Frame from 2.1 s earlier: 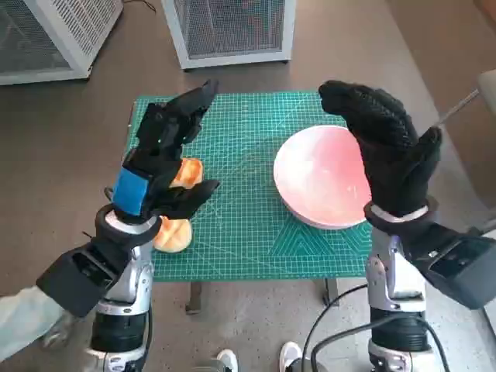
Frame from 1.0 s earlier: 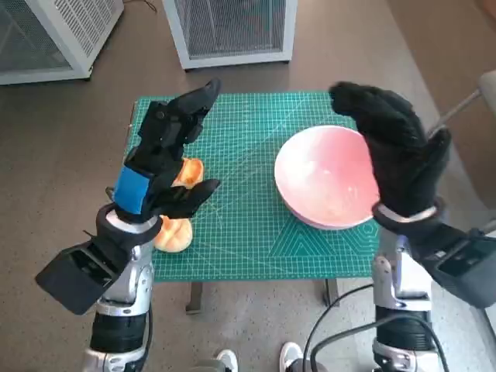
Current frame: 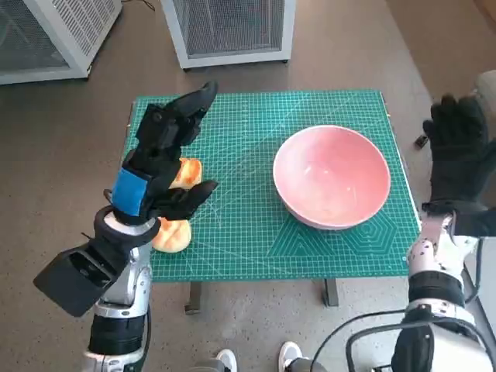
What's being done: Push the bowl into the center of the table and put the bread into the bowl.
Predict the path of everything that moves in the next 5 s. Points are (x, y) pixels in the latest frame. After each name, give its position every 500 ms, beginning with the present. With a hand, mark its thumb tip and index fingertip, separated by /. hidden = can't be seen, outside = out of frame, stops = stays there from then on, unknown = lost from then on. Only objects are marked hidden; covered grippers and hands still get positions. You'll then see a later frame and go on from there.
pink bowl: (332, 177) (332, 177) (328, 177) (313, 180) (291, 184) (276, 186) (269, 187) stops
hand on the left: (216, 184)/(214, 84) (215, 184)/(213, 84) (211, 184)/(209, 84) (205, 185)/(202, 87) (199, 189)/(195, 94) (191, 193)/(184, 96) (186, 195)/(181, 98) (181, 188)/(176, 94) (175, 181)/(172, 91) (170, 174)/(167, 88) (168, 177)/(177, 103)
hand on the right: (494, 136)/(470, 99) (485, 145)/(446, 123) (454, 150)/(415, 138) (423, 145)/(386, 136) (398, 132)/(361, 125) (379, 129)/(343, 122) (370, 123)/(334, 120) (393, 123)/(334, 108) (416, 123)/(334, 96) (439, 122)/(333, 84) (437, 123)/(329, 85)

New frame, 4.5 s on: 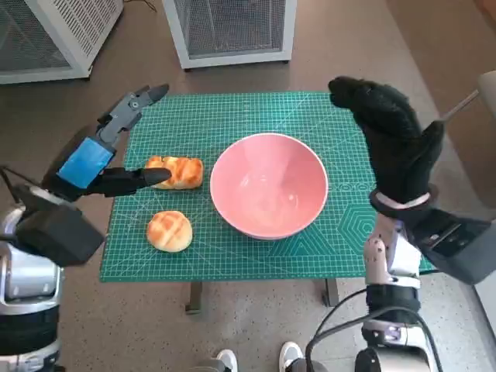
oblong bread loaf: (174, 173) (174, 173) (174, 173) (174, 173) hidden hidden hidden (170, 169) (171, 143) (195, 118) (255, 147)
hand on the left: (170, 174)/(167, 88) (168, 177)/(177, 103) (167, 180)/(187, 118) (168, 184)/(186, 127) (169, 188)/(187, 140) (171, 189)/(191, 151) (172, 188)/(193, 158) (168, 185)/(188, 156) (167, 161)/(188, 126) (188, 138)/(215, 94) (239, 161)/(281, 126)
hand on the right: (439, 122)/(333, 84) (437, 123)/(329, 85) (434, 123)/(325, 87) (433, 128)/(324, 92) (432, 130)/(324, 94) (432, 132)/(324, 96) (432, 134)/(325, 97) (431, 134)/(322, 98) (430, 133)/(321, 97) (429, 135)/(320, 99) (428, 139)/(319, 104)

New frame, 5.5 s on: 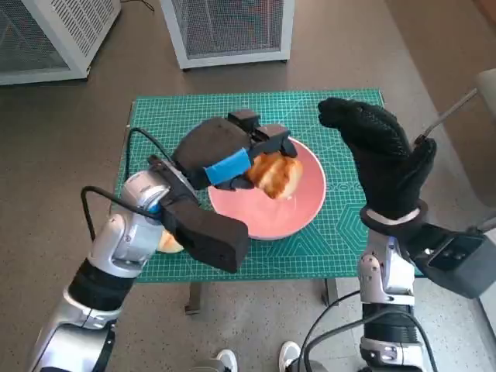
oblong bread loaf: (270, 172) (262, 202) stops
round bread bun: (169, 232) (169, 232) (169, 232) (169, 232) (169, 232) (169, 232) (169, 232) (169, 232) (169, 232) (166, 231) (158, 212)
hand on the left: (253, 184)/(295, 153) (246, 201)/(294, 150) (236, 207)/(284, 141) (187, 206)/(227, 126) (158, 218)/(194, 139) (156, 235)/(190, 162) (161, 246)/(196, 183) (164, 254)/(202, 205) (164, 253)/(200, 213) (160, 249)/(191, 220) (154, 231)/(181, 200)
hand on the right: (432, 140)/(322, 105) (432, 141)/(322, 105) (429, 140)/(320, 105) (428, 140)/(319, 105) (427, 139)/(317, 105) (431, 139)/(319, 105) (442, 139)/(326, 105) (455, 139)/(334, 104) (457, 139)/(337, 104) (455, 139)/(336, 105) (453, 140)/(335, 107)

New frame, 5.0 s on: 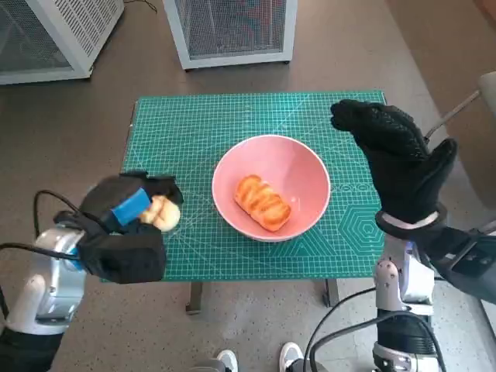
round bread bun: (158, 212) (165, 187) (198, 169) (254, 166) (268, 174) (283, 181) stops
hand on the left: (154, 231)/(181, 200) (166, 208)/(189, 173) (196, 189)/(223, 154) (248, 186)/(283, 151) (261, 192)/(295, 144) (275, 198)/(307, 136) (272, 191)/(292, 113) (241, 178)/(249, 78) (206, 178)/(212, 54) (198, 182)/(203, 58) (191, 185)/(196, 61)
hand on the right: (453, 140)/(335, 107) (451, 142)/(334, 108) (447, 145)/(332, 112) (444, 151)/(332, 118) (446, 153)/(335, 119) (447, 154)/(337, 120) (453, 153)/(341, 117) (462, 147)/(347, 106) (462, 137)/(342, 87) (457, 135)/(338, 84) (453, 133)/(334, 81)

